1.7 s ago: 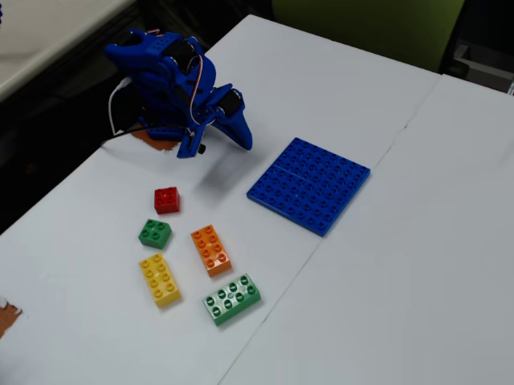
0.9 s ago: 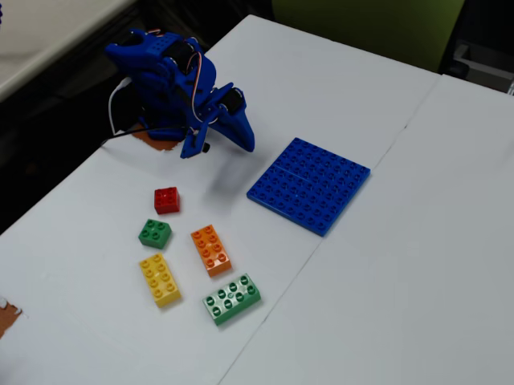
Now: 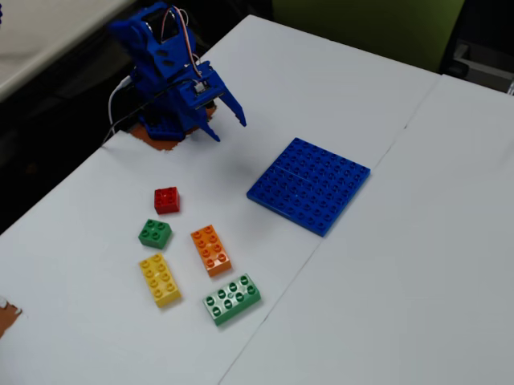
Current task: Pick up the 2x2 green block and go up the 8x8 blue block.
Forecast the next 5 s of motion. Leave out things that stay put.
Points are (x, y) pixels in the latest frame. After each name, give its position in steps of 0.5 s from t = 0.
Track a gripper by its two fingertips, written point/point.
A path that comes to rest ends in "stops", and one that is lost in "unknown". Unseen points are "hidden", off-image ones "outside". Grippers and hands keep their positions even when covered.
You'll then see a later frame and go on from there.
small green 2x2 block: (155, 233) (155, 233) (155, 233) (155, 233) (155, 233) (154, 233) (152, 233) (159, 215) (166, 196) (174, 172) (188, 126)
blue robot gripper: (219, 141)/(245, 126) (188, 165)/(225, 155) (156, 189)/(205, 184) (133, 214)/(183, 211) (130, 228)/(175, 226) (134, 232)/(171, 231) (138, 235)/(167, 235) (146, 217)/(175, 216) (153, 199)/(182, 196) (162, 175)/(191, 171) (176, 130)/(204, 122)

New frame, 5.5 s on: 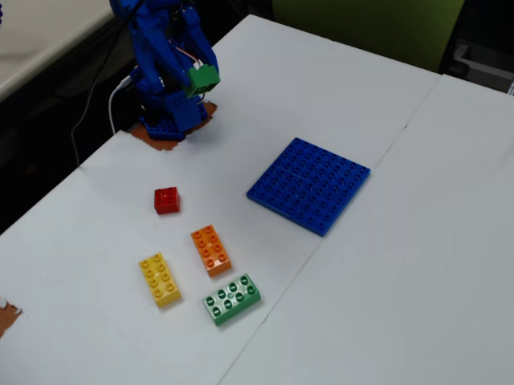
small green 2x2 block: (202, 80) (261, 60) (323, 50) (316, 79) (312, 104) (313, 115) (312, 120) (310, 123) (310, 125) stops
blue robot gripper: (190, 85)/(217, 74) (251, 67)/(272, 47) (316, 59)/(329, 31) (309, 88)/(325, 65) (306, 114)/(323, 94) (306, 125)/(325, 105) (304, 131)/(323, 112) (303, 134)/(322, 114) (302, 137)/(321, 117) stops

